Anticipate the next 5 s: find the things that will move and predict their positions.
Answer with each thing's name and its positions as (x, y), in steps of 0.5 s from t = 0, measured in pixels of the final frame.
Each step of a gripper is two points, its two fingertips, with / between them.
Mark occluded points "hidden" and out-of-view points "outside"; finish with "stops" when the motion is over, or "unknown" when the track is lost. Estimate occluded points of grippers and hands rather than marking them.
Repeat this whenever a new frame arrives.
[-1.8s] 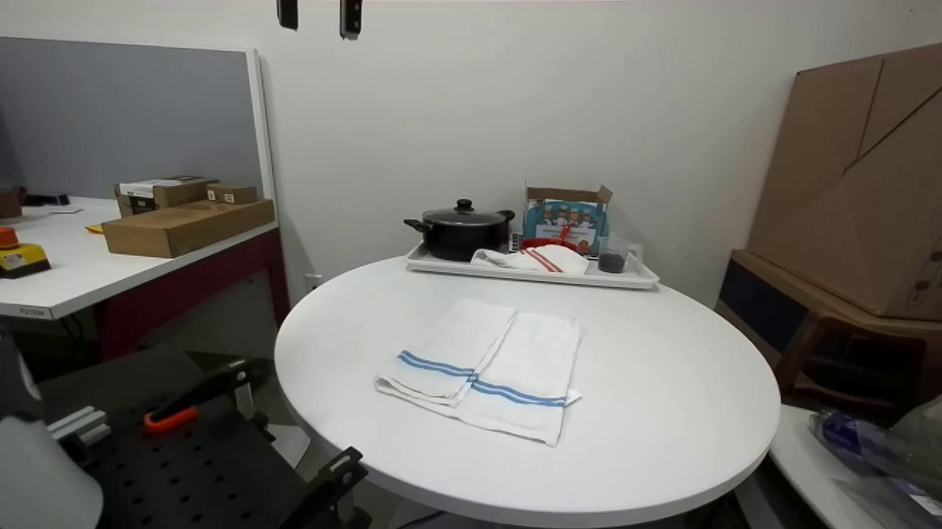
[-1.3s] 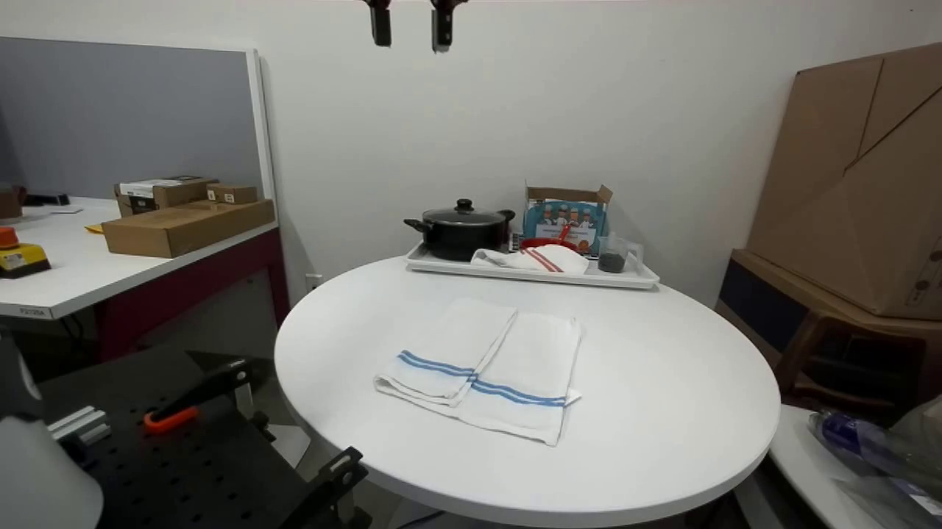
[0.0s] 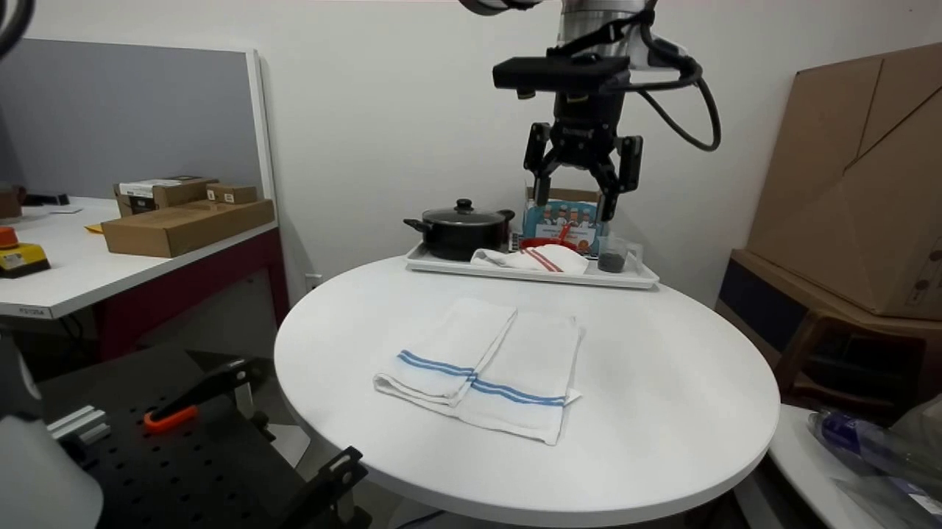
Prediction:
gripper: (599, 222)/(543, 206) (584, 299)/(531, 278) (563, 354)/(514, 323) (562, 397)/(515, 359) (573, 409)/(527, 368) (575, 424)/(530, 381) (568, 428)/(524, 385) (558, 440)/(515, 395) (551, 442)/(520, 408) (537, 412)/(531, 405) (530, 370)/(526, 367)

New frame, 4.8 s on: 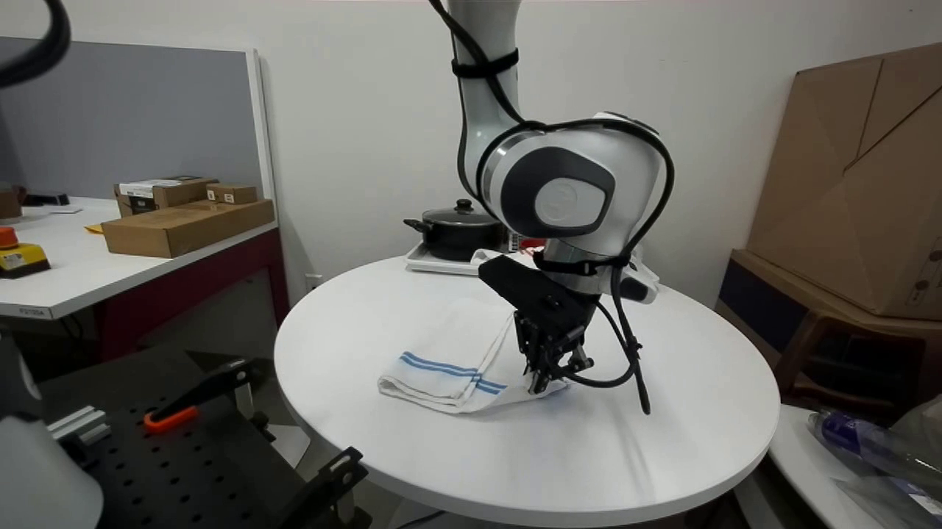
white towel with blue stripes: (486, 360) (476, 348) (443, 319) (412, 312) (384, 312) (363, 317) (356, 332) (349, 347) (343, 360) stops
gripper: (534, 393)/(530, 389) (501, 325)/(497, 321) (421, 285)/(417, 282) (388, 274)/(384, 271) (351, 279)/(346, 277) (328, 283)/(322, 282) (334, 283)/(328, 282) (295, 295)/(287, 294) (300, 300)/(254, 294) (316, 287)/(251, 275) (382, 247)/(320, 233)

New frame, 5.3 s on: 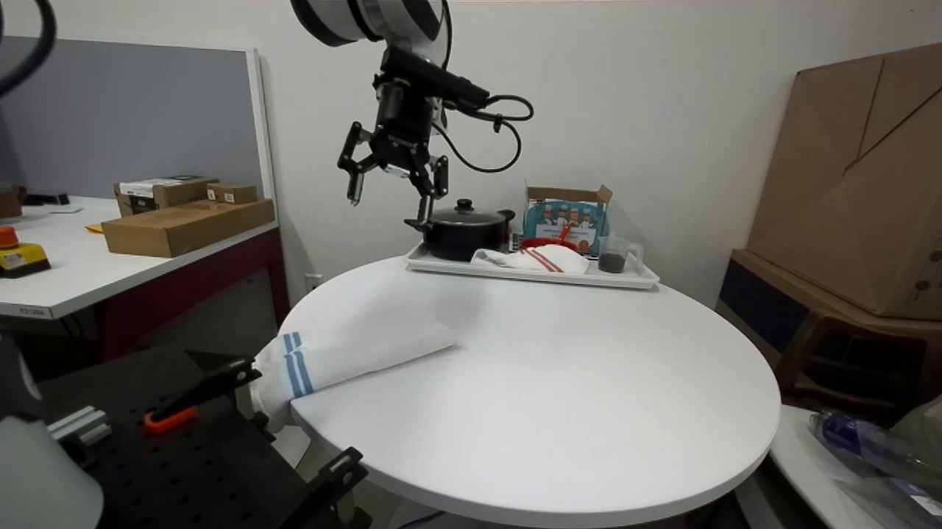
white towel with blue stripes: (343, 360) (343, 360) (343, 360) (343, 360) (343, 360) (343, 360) (343, 360) (343, 360) (343, 360) (368, 354) (402, 346)
gripper: (422, 223)/(361, 207) (501, 194)/(445, 182) (524, 204)/(471, 194) (512, 216)/(462, 208) (499, 251)/(458, 245) (493, 287)/(456, 282) (472, 305)/(436, 298) (455, 325)/(420, 316) (437, 329)/(420, 325) (436, 329)/(435, 328) (498, 317)/(495, 316)

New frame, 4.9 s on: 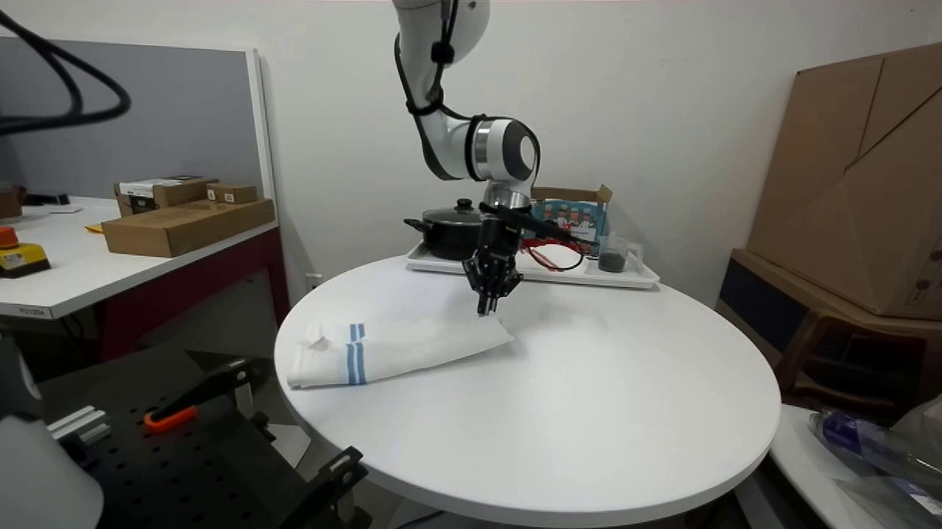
white towel with blue stripes: (397, 347) (428, 341) (459, 336) (477, 327) (467, 313) (456, 309) (441, 322) (426, 335) (427, 347) (435, 359) (437, 361)
gripper: (489, 319)/(486, 319) (559, 302)/(555, 302) (566, 290)/(563, 290) (498, 269)/(495, 268) (488, 252)/(485, 251) (480, 233)/(477, 233) (433, 265)/(430, 265) (405, 301)/(402, 300) (450, 297)/(446, 296) (503, 284)/(490, 275) (490, 260)/(463, 248)

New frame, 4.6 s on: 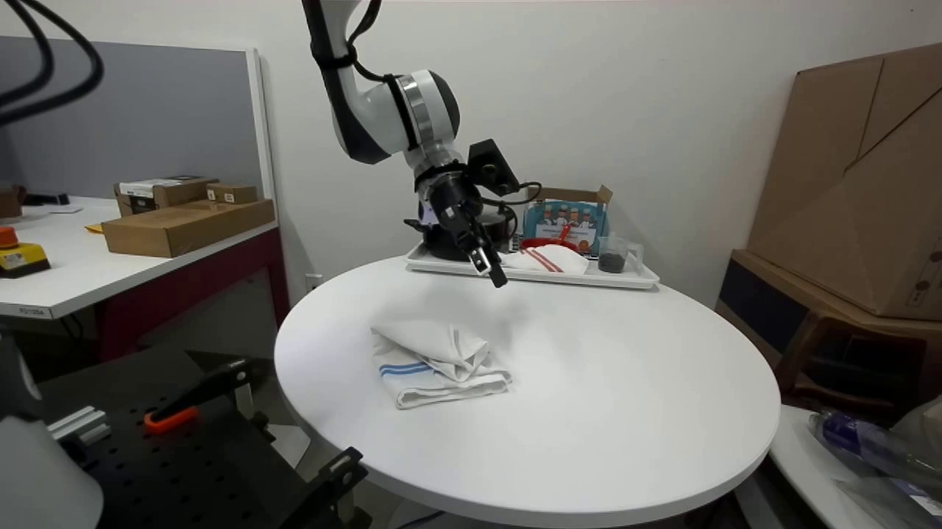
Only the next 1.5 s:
gripper: (504, 283)/(490, 273) (486, 248)/(456, 235) (494, 199)/(449, 183) (448, 192)/(387, 174)

